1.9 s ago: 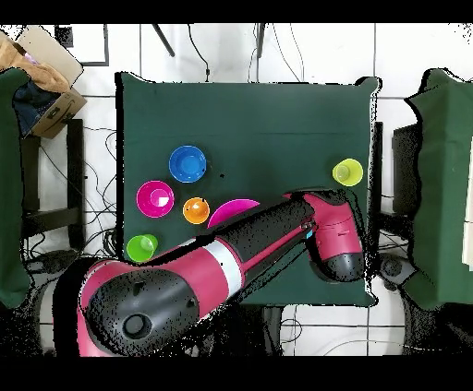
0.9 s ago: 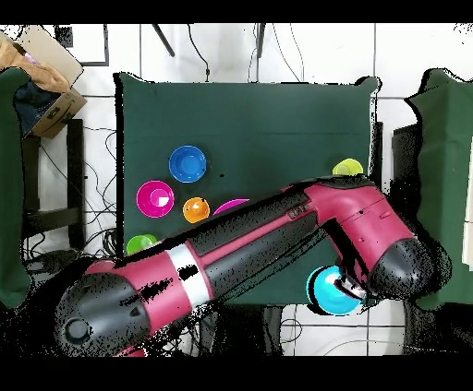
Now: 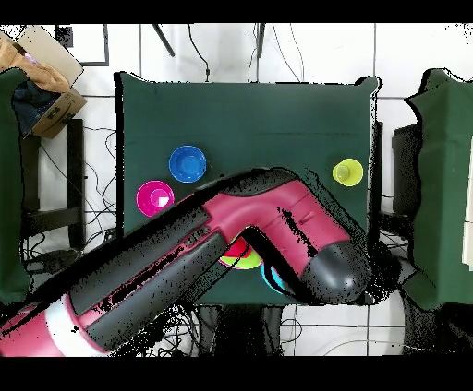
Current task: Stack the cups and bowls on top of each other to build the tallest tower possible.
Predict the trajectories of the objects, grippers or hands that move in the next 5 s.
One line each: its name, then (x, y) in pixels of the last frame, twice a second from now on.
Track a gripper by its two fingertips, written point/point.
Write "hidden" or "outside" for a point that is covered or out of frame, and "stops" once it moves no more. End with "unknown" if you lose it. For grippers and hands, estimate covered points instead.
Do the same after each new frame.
light blue bowl: (287, 269) (272, 266) hidden hidden hidden hidden hidden hidden hidden hidden hidden
robot gripper: (291, 263)/(298, 258) (277, 260)/(284, 255) (274, 254)/(280, 249) (270, 242)/(277, 237) (270, 242)/(276, 237) (272, 254)/(279, 249) (277, 268)/(284, 263) (275, 265)/(282, 260) (264, 227)/(270, 222) (254, 193)/(260, 188) (251, 189)/(257, 184)

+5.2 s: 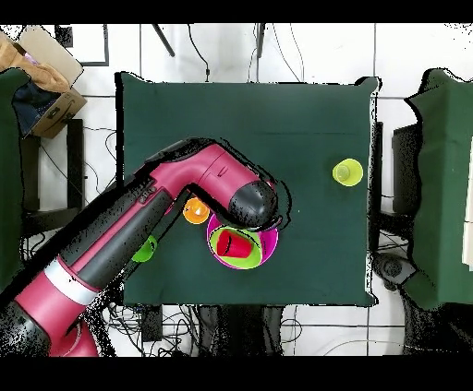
light blue bowl: hidden hidden hidden (269, 175) (277, 169) hidden hidden (273, 178) stops
robot gripper: (250, 187)/(256, 182) (252, 188)/(258, 183) (256, 187)/(263, 182) (262, 187)/(276, 179) (267, 187)/(283, 177) (273, 188)/(289, 179) (283, 201)/(301, 192) (287, 205)/(305, 197) (282, 198)/(300, 190) (282, 193)/(299, 186) (288, 181)/(307, 173)

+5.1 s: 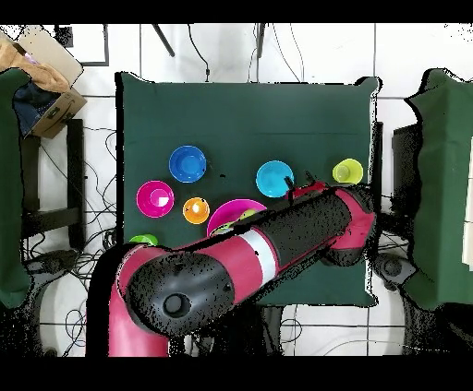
robot gripper: (289, 179)/(307, 172) (288, 174)/(309, 167) (286, 167)/(307, 161) (278, 166)/(299, 161) (263, 173)/(282, 167) (262, 175)/(279, 169) (264, 176)/(282, 170) (269, 177)/(286, 171) (280, 179)/(298, 172) (302, 182)/(321, 175) (320, 191)/(340, 184)

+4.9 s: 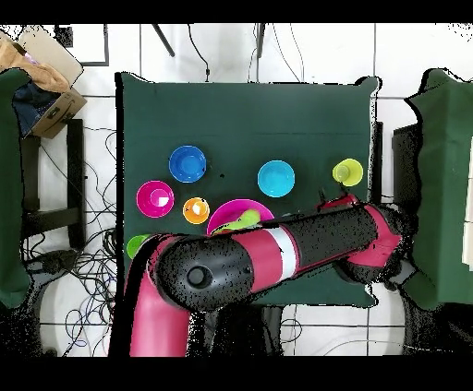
robot gripper: (321, 190)/(341, 183) (316, 195)/(336, 187) (308, 197)/(327, 190) (302, 202)/(321, 195) (299, 204)/(317, 198) (306, 197)/(324, 189) (304, 187)/(321, 178) (291, 182)/(311, 173) (285, 178)/(305, 170) (290, 176)/(310, 169) (293, 172)/(314, 167)

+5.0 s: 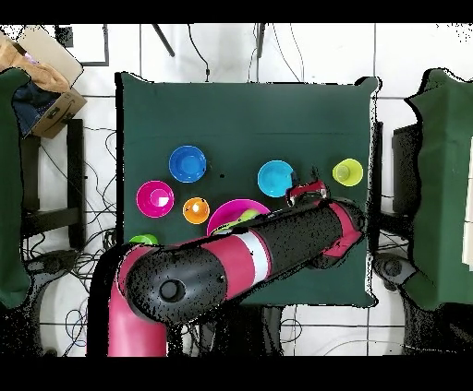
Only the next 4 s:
light blue bowl: (276, 179) (276, 179) (276, 179) (276, 179) (276, 179) (276, 179) (277, 182) (281, 199) (293, 204)
robot gripper: (293, 172)/(314, 167) (293, 170)/(314, 165) (287, 177)/(306, 171) (286, 186)/(303, 179) (288, 189)/(301, 184) (290, 189)/(295, 186) (288, 191)/(294, 188) (292, 207)/(298, 204) (305, 212)/(310, 209)

